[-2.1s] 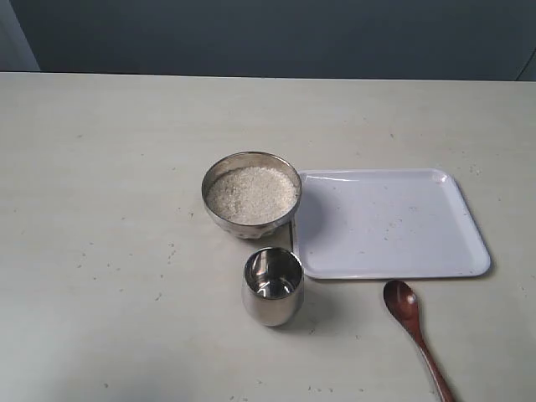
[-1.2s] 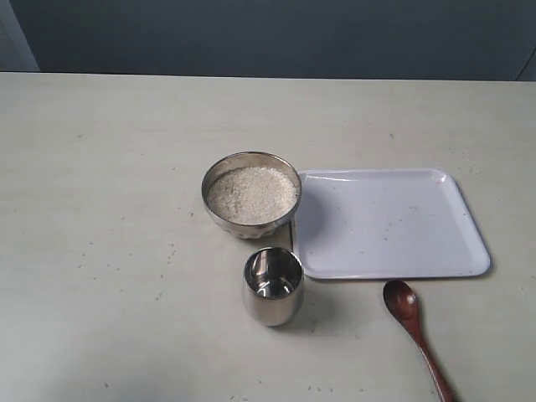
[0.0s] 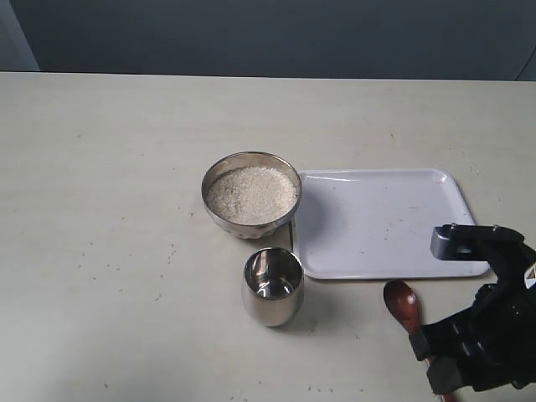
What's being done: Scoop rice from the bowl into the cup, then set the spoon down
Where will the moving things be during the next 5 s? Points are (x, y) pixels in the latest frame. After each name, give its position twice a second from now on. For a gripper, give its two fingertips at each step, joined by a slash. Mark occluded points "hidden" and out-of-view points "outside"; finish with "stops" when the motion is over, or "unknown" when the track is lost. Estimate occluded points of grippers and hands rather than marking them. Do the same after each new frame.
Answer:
dark red wooden spoon: (418, 337) (418, 337) (434, 342) (409, 264) (398, 127) (337, 130) (287, 151) (288, 146) (298, 148) (289, 166) (280, 185)
steel bowl of rice: (251, 194) (251, 194) (251, 194) (251, 194) (251, 194) (251, 194) (251, 194) (251, 194) (252, 195) (254, 200) (256, 205)
robot's right gripper: (431, 393)/(471, 390) (423, 400)/(464, 399) outside (417, 365)/(433, 362) (447, 155)/(458, 144) (341, 165)/(340, 152) (337, 142)/(333, 130) (346, 131)/(338, 120) (339, 120)/(330, 109) (329, 135)/(319, 126) (325, 148)/(316, 140)

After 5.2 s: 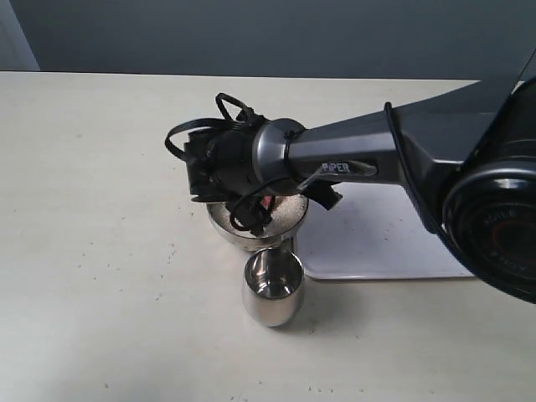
dark red wooden spoon: (276, 193) (275, 199) (273, 194) (277, 191) (274, 183) (280, 185) (317, 214) (310, 225) (304, 234) (302, 235) (321, 248)
robot's right gripper: (318, 162)/(309, 153) (319, 180)/(309, 172) (312, 181)/(304, 172) (322, 184)/(315, 175) (320, 175)/(312, 165) (327, 185)/(320, 175) (368, 218)/(362, 205) (360, 241)/(353, 228) (360, 240)/(355, 225) (357, 245)/(353, 230) (375, 260)/(370, 245)

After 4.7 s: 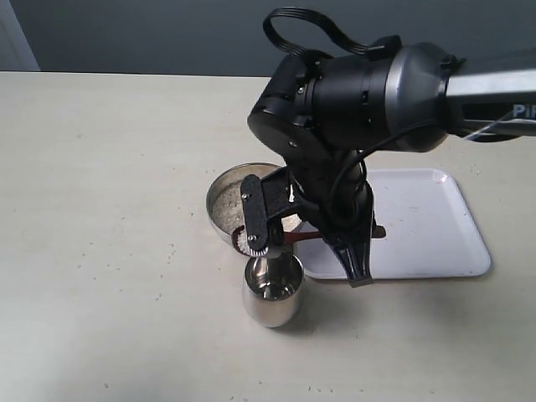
dark red wooden spoon: (301, 236) (328, 252) (322, 252) (305, 252) (304, 247) (304, 242) (302, 242) (299, 249) (301, 239) (304, 225) (309, 228)
robot's right gripper: (356, 246)/(352, 232) (384, 261)/(380, 246) (383, 262)/(379, 246) (359, 253)/(355, 237) (372, 257)/(369, 241) (356, 261)/(353, 245) (351, 243)/(349, 227) (350, 253)/(349, 237) (344, 236)/(344, 222) (351, 218)/(352, 204) (351, 235)/(352, 220)

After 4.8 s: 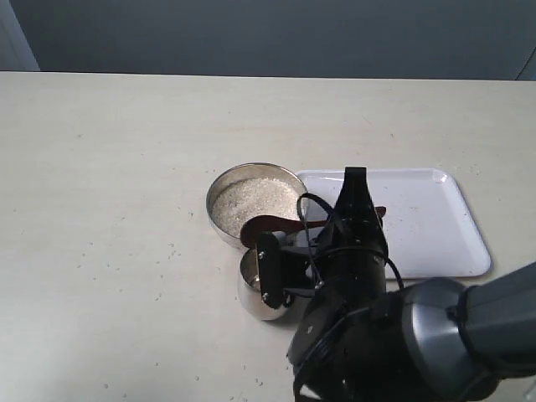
dark red wooden spoon: (307, 224) (312, 231) (318, 238) (315, 247) (303, 247) (326, 227) (386, 204) (411, 208) (402, 224) stops
robot's right gripper: (354, 222)/(354, 208) (350, 256)/(352, 241) (367, 234)/(368, 220) (361, 250)/(362, 235) (352, 253)/(353, 238) (359, 241)/(368, 228) (413, 246)/(427, 239) (382, 227)/(397, 231) (380, 254)/(401, 264) (381, 227)/(415, 241) (440, 115)/(441, 115)

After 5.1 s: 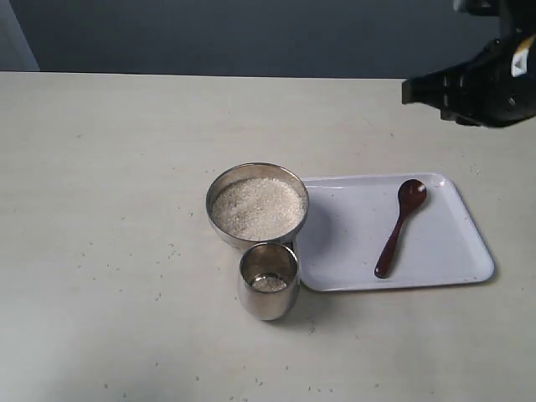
robot's right gripper: (449, 112)/(450, 112) (464, 133)/(464, 133) (487, 116)/(488, 116) outside outside outside outside stops

